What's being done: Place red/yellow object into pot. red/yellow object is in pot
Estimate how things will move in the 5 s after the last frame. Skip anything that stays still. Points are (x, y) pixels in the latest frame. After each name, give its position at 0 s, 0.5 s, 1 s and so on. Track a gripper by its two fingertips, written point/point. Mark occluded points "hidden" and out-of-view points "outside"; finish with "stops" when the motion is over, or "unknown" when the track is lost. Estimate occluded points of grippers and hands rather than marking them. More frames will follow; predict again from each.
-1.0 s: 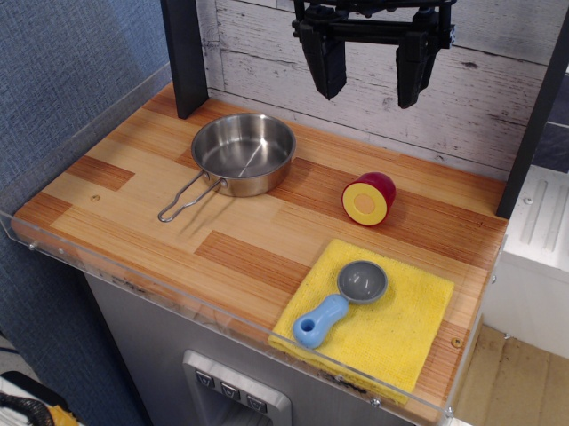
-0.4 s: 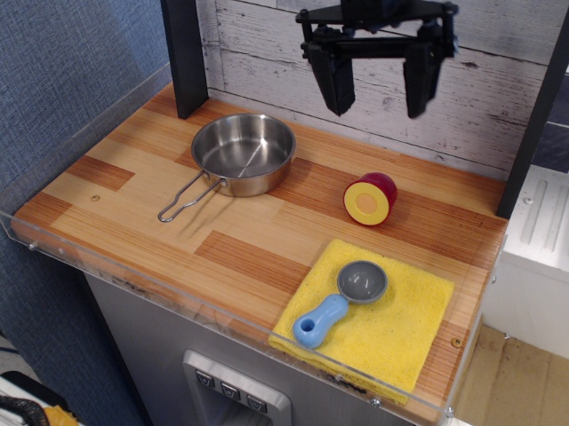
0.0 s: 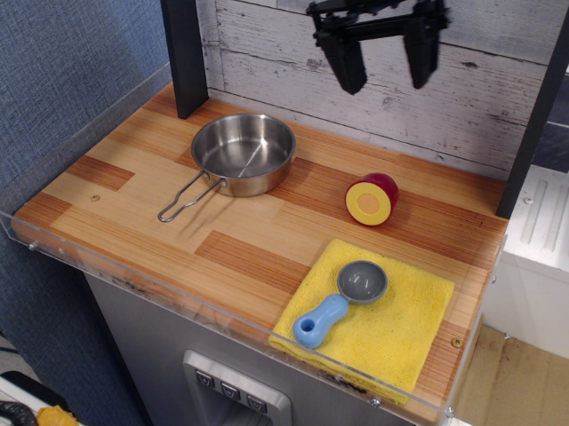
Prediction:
red and yellow toy fruit half: (372, 199) (373, 200) (373, 200) (369, 199) (369, 199) (369, 196) (367, 182) (370, 183) (367, 182) (369, 182) (362, 180)
black gripper: (353, 94)/(418, 89) (353, 111)/(415, 114) (342, 142)/(407, 151) (327, 183)/(390, 190) (332, 194)/(393, 204) (335, 217)/(389, 226) (340, 221)/(367, 225) (351, 227)/(365, 228) (327, 201)/(371, 206) (330, 172)/(383, 177) (339, 182)/(392, 190)

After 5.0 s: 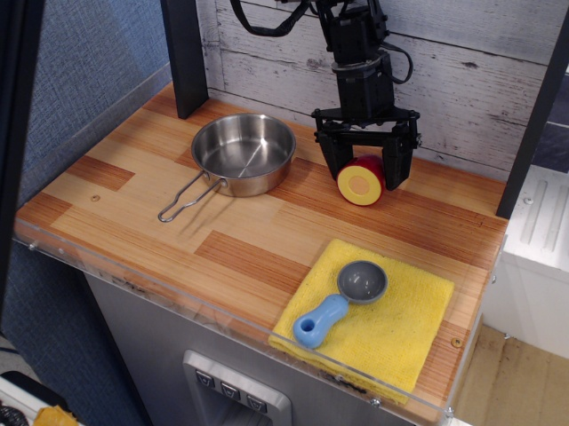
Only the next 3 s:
red and yellow toy fruit half: (362, 180) (360, 185) (308, 140) (262, 144) (252, 160) (250, 150) (263, 163)
black gripper: (339, 182)/(392, 190) (340, 187)/(389, 196) (286, 139)/(335, 147) (241, 147)/(291, 151) (229, 157)/(281, 164) (228, 148)/(278, 152) (238, 142)/(293, 143)

